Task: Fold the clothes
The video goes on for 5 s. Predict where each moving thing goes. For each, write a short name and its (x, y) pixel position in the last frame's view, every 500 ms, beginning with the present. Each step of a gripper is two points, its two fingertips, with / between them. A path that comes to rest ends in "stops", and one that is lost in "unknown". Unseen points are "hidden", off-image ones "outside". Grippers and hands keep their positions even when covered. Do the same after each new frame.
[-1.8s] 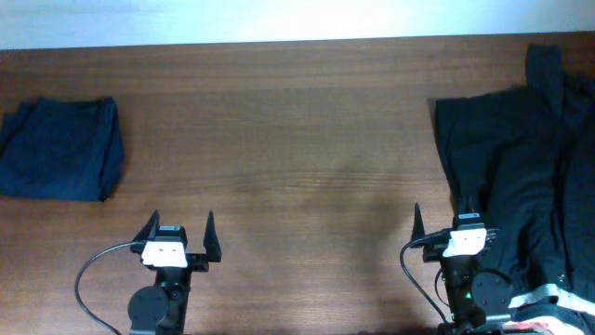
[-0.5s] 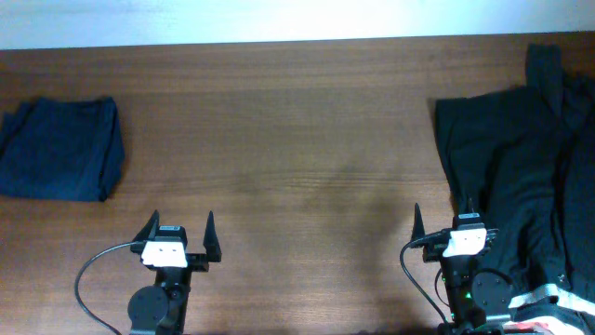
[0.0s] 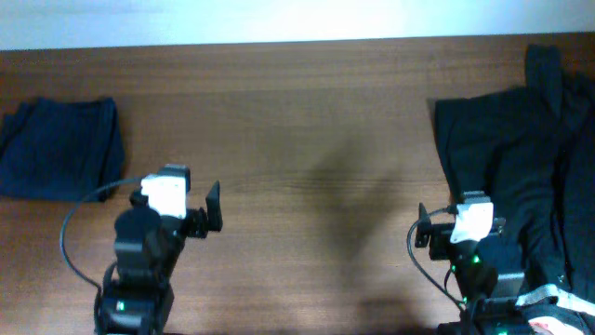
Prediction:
black shorts: (525, 191) (525, 191) (515, 185) (504, 179) (462, 178) (409, 181) (311, 154) (270, 166) (237, 177) stops
black and white Nike shirt: (569, 181) (569, 181) (566, 181) (563, 180) (541, 182) (511, 186) (491, 186) (491, 186) (494, 188) (512, 196) (517, 197)
robot's left gripper: (163, 184)/(214, 188) (174, 169)/(221, 172) (173, 166)/(221, 170) (207, 162)/(249, 172) (219, 173)/(259, 184) (233, 190)/(270, 200) (188, 117)/(191, 117) (238, 231)/(274, 223) (160, 253)/(160, 253) stops
robot's right gripper: (421, 206)/(471, 202) (433, 135)/(469, 136) (398, 54)/(401, 54) (389, 192)/(434, 197) (350, 218)/(350, 218) (343, 196)/(385, 197) (443, 204)/(487, 224) (437, 199)/(483, 214) (415, 181)/(439, 188) (479, 142)/(501, 155) (271, 119)/(287, 116)

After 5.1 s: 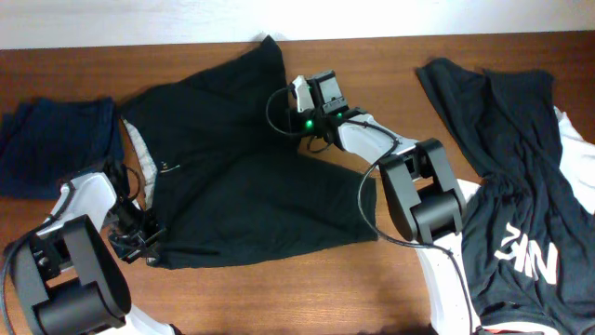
black shorts: (237, 177) (249, 173) (249, 173) (260, 169) (269, 172) (279, 187) (279, 187) (278, 186) (284, 179) (286, 166) (275, 158)
robot's left gripper: (158, 253)/(158, 253) (159, 252)/(159, 252) (159, 252)/(159, 252) (159, 249)/(159, 249) (159, 247)/(159, 247) (163, 242)/(163, 242) (170, 234)/(170, 234) (170, 235)/(170, 235) (179, 223)/(179, 223) (151, 182)/(151, 182) (153, 149)/(179, 133)
robot's right gripper: (281, 121)/(281, 121) (344, 106)/(370, 107) (267, 110)/(268, 110) (373, 110)/(384, 110) (360, 154)/(360, 154) (383, 144)/(427, 162) (313, 289)/(350, 308) (350, 293)/(363, 303) (396, 272)/(396, 273) (412, 112)/(412, 112) (354, 75)/(390, 75)

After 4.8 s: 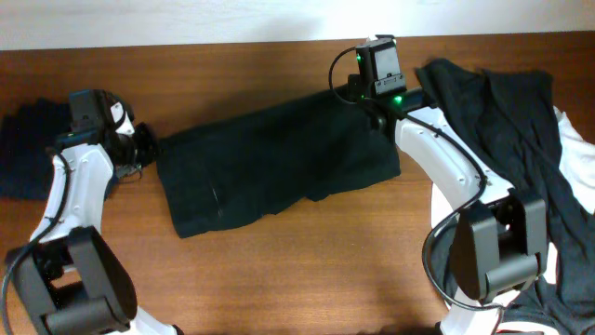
black shorts: (274, 159) (278, 157) (260, 167) (269, 171) (287, 170) (290, 176) (299, 188) (316, 198) (326, 206) (254, 187) (92, 142)
robot's left gripper: (155, 147)/(155, 147) (156, 194)/(189, 172) (173, 169)/(173, 169) (176, 161)/(176, 161) (293, 144)/(295, 144) (238, 112)/(259, 110) (234, 192)/(247, 188) (264, 151)/(290, 148) (285, 172)/(306, 169) (170, 129)/(170, 129) outside/(12, 100)
robot's right gripper: (369, 79)/(369, 79) (370, 131)/(413, 130) (313, 170)/(314, 170) (310, 168)/(315, 167) (337, 190)/(343, 189) (325, 154)/(333, 153) (357, 171)/(372, 168) (361, 174)/(376, 171) (360, 174)/(378, 171) (440, 130)/(462, 133) (441, 136)/(464, 139)

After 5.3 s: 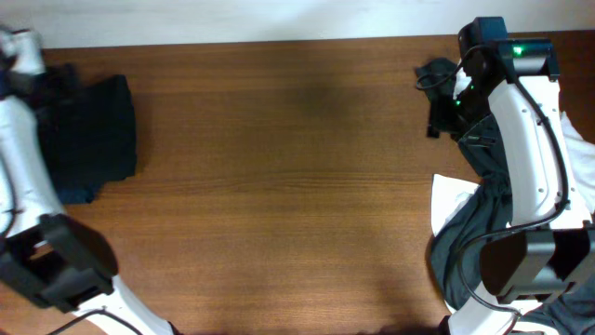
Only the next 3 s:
robot's left gripper: (29, 96)/(80, 83) (167, 170)/(215, 169) (147, 235)/(203, 242) (153, 256)/(207, 262) (152, 256)/(207, 262) (153, 207)/(206, 211) (159, 211)/(209, 215)
robot's right gripper: (430, 136)/(463, 141) (427, 169)/(476, 176) (435, 221)/(488, 226) (431, 194)/(482, 194) (426, 201)/(474, 202) stops

